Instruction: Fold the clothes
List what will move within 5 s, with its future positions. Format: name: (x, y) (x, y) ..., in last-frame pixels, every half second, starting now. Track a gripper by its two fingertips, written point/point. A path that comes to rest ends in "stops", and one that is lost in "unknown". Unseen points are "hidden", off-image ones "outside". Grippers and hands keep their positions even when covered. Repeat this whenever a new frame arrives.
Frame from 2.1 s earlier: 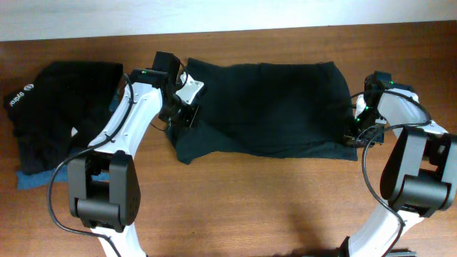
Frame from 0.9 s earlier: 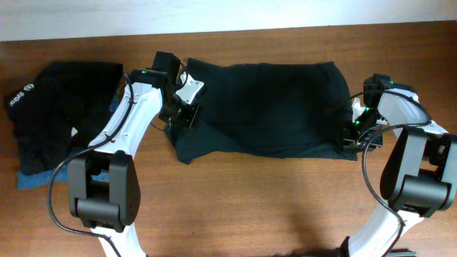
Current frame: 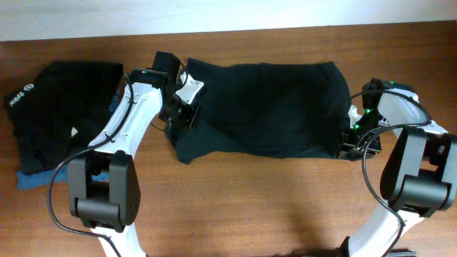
dark green T-shirt: (264, 110) (264, 110) (264, 110) (262, 105) (262, 103) (264, 101) (264, 101) (264, 101) (264, 101) (264, 101) (266, 104)
robot's left gripper: (195, 122)/(195, 122) (195, 122)/(195, 122) (195, 122)/(195, 122) (186, 108)/(186, 108) (185, 98)/(185, 98) (187, 99)/(187, 99) (195, 91)/(195, 91) (189, 97)/(194, 99) (189, 109)/(198, 112) (194, 120)/(200, 123) (188, 135)/(194, 138)
robot's right gripper: (338, 157)/(351, 160) (338, 153)/(353, 156) (345, 154)/(345, 154) (350, 139)/(350, 139) (361, 132)/(361, 132) (373, 127)/(373, 127) (352, 111)/(353, 111) (353, 110)/(357, 111) (353, 114)/(357, 115) (348, 122)/(351, 122) (344, 133)/(347, 134)

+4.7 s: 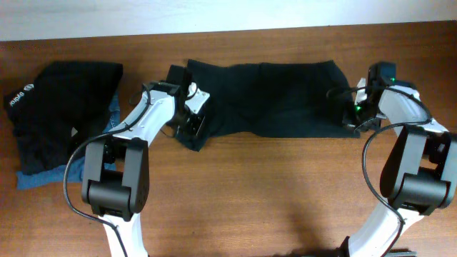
dark green T-shirt: (264, 101) (266, 106) (268, 111) stops
robot's left gripper: (193, 128)/(200, 130) (182, 138)/(188, 140) (170, 141)/(176, 142) (171, 141)/(173, 142) (161, 65)/(179, 70) (173, 58)/(195, 62) (184, 60)/(201, 61) (188, 66)/(201, 67) (194, 63)/(204, 63) (200, 64)/(200, 64) (201, 76)/(201, 76)
robot's right gripper: (345, 127)/(348, 127) (348, 138)/(351, 138) (354, 144)/(359, 145) (355, 150)/(359, 151) (361, 93)/(381, 98) (349, 79)/(376, 85) (348, 82)/(375, 87) (348, 82)/(374, 88) (348, 82)/(374, 88) (349, 83)/(373, 87) (350, 72)/(371, 76)

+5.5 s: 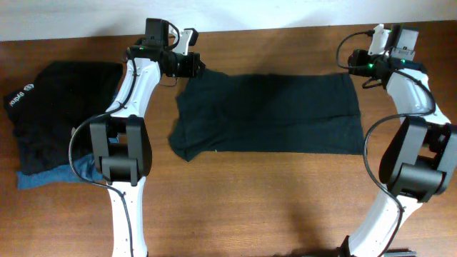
dark green T-shirt: (268, 114) (268, 114) (268, 114) (268, 114) (266, 114) (265, 115) (264, 116) (265, 121) (265, 125) (266, 128) (266, 128)
robot's left gripper: (203, 64)/(203, 64) (203, 64)/(203, 64) (203, 64)/(203, 64) (203, 64)/(203, 64) (203, 64)/(203, 64) (200, 63)/(200, 63) (192, 71)/(192, 71) (191, 79)/(191, 79) (190, 95)/(190, 95) (189, 108)/(189, 108) (188, 115)/(188, 115)
robot's right gripper: (348, 60)/(364, 62) (342, 66)/(357, 68) (342, 71)/(352, 73) (347, 74)/(347, 74) (347, 78)/(347, 78) (357, 69)/(357, 69) (356, 91)/(356, 91) (369, 96)/(369, 96) (366, 106)/(366, 106) (366, 108)/(366, 108) (359, 107)/(372, 112)

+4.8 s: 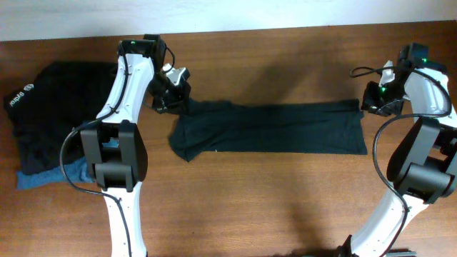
robot's left gripper: (188, 113)/(188, 113) (189, 116)/(189, 116) (186, 123)/(188, 123) (171, 122)/(183, 122) (175, 111)/(187, 111) stops
robot's right gripper: (362, 108)/(369, 111) (359, 107)/(372, 112) (359, 111)/(366, 113) (355, 110)/(368, 114) (356, 112)/(378, 123) (348, 120)/(369, 132) (347, 119)/(367, 131) (342, 112)/(358, 124) (344, 113)/(355, 122) (348, 115)/(351, 118) (349, 117)/(350, 117)

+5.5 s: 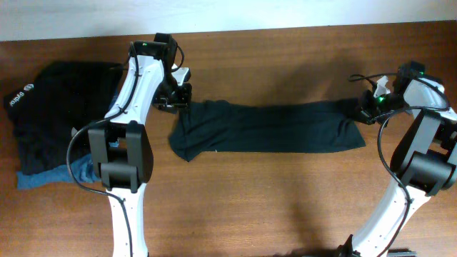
dark green T-shirt: (266, 128) (266, 128) (266, 128) (266, 128) (266, 128) (266, 128) (266, 128) (266, 128) (268, 128) (279, 127) (281, 127)
robot's right gripper: (349, 117)/(350, 117) (349, 117)/(350, 117) (349, 117)/(350, 117) (349, 117)/(350, 117) (349, 117)/(350, 117) (349, 117)/(350, 117) (349, 117)/(350, 117) (351, 117)/(351, 118) (353, 118)/(354, 118) (361, 118)/(361, 119) (376, 109)/(376, 109)

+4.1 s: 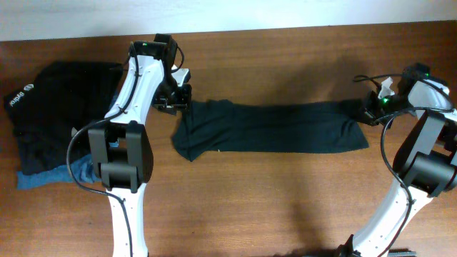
dark green T-shirt: (268, 128) (281, 127) (279, 127) (265, 127) (259, 127) stops
robot's right gripper: (353, 118)/(354, 118) (364, 117)/(364, 117) (373, 108)/(374, 108) (320, 105)/(321, 105) (277, 110)/(285, 110) (288, 108)/(296, 108) (298, 118)/(306, 118) (293, 125)/(305, 124) (288, 131)/(288, 131) (269, 144)/(274, 142) (270, 110)/(276, 108)

